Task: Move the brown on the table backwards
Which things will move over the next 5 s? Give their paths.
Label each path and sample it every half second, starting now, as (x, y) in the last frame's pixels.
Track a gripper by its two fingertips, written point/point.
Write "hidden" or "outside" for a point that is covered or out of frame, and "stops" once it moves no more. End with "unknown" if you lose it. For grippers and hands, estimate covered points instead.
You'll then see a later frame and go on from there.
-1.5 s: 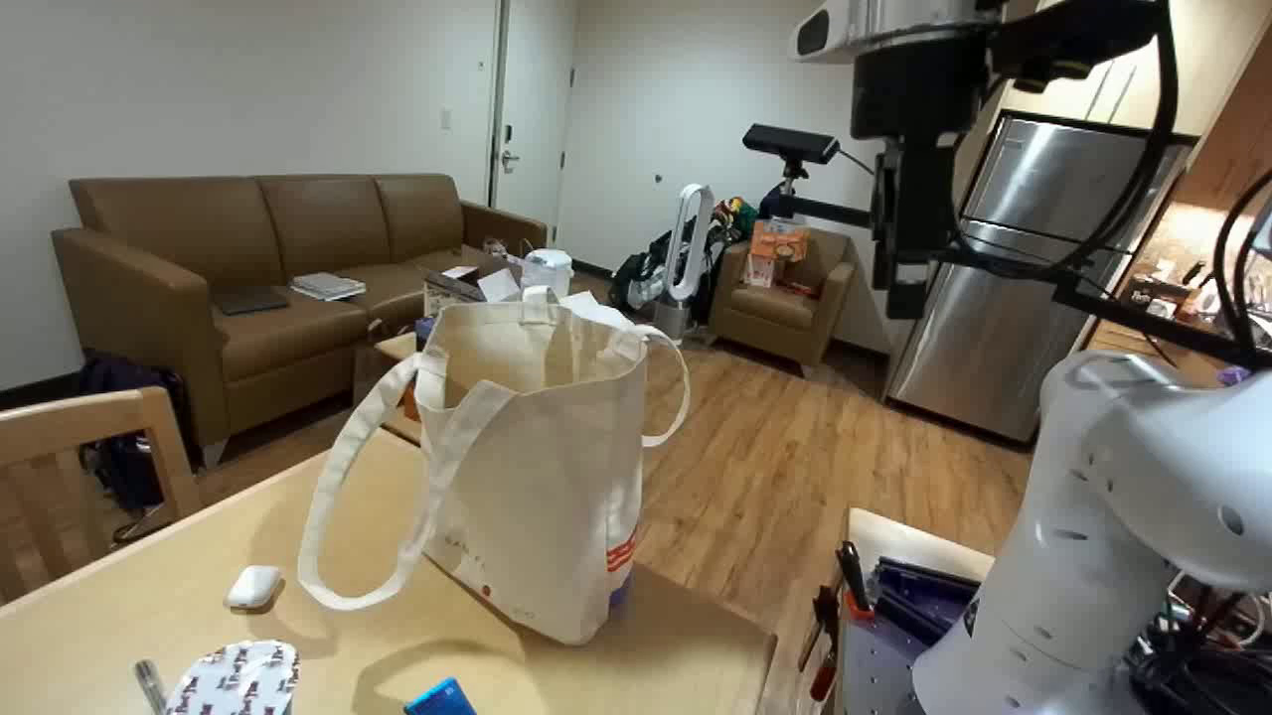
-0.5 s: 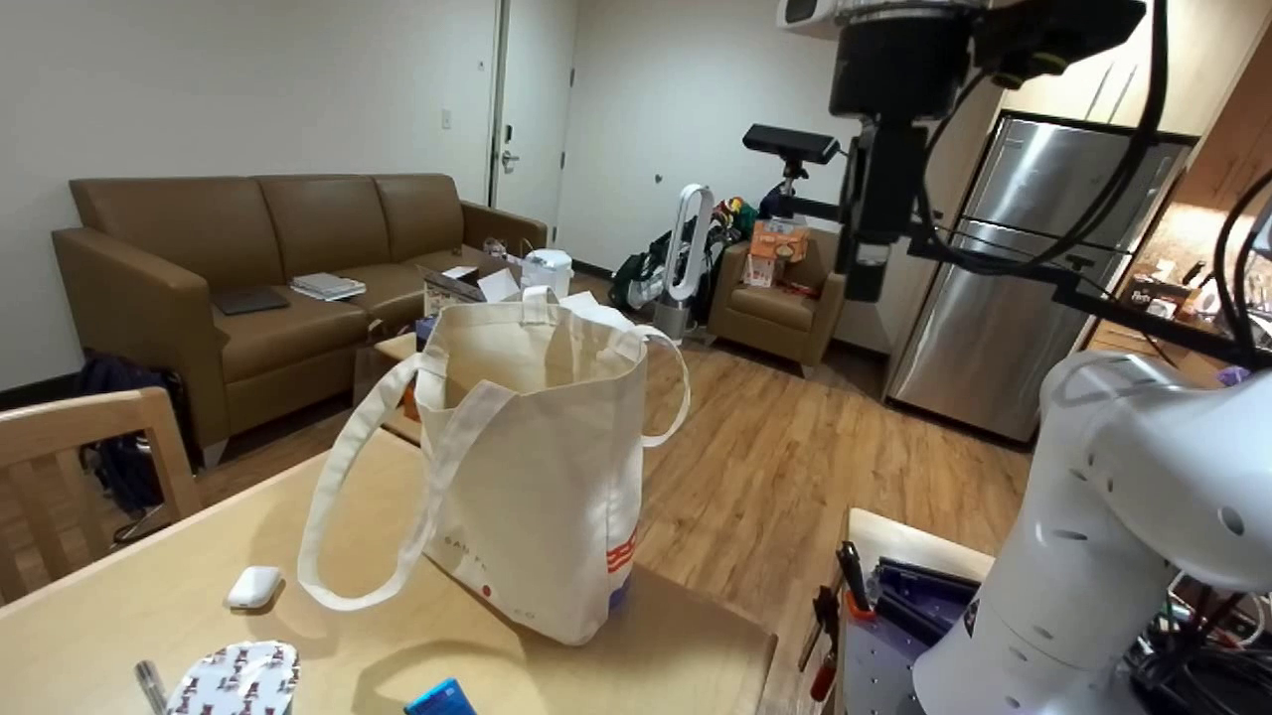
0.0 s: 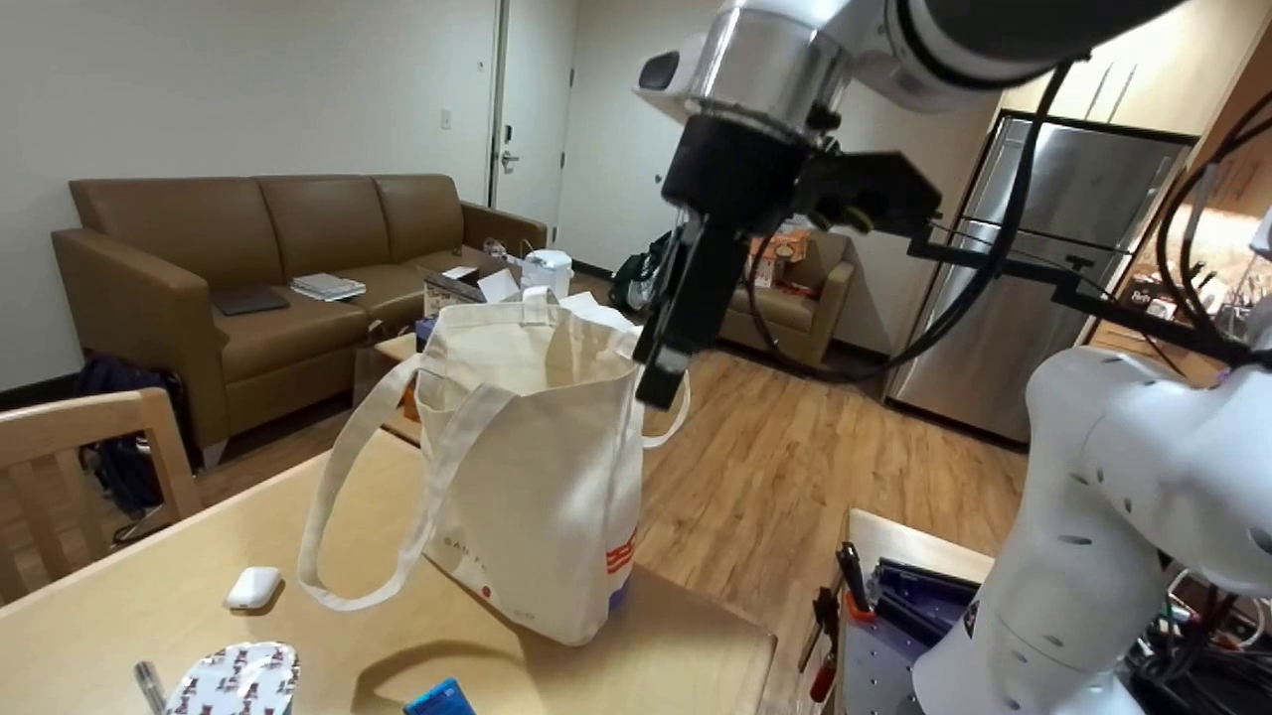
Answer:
gripper: (644, 366)/(648, 403) (600, 456)/(619, 523) (578, 522)/(639, 593) (555, 555)/(629, 622) (471, 627)/(571, 672) (465, 638)/(570, 676) (429, 705)/(545, 707) (412, 712)/(525, 698) outside outside outside

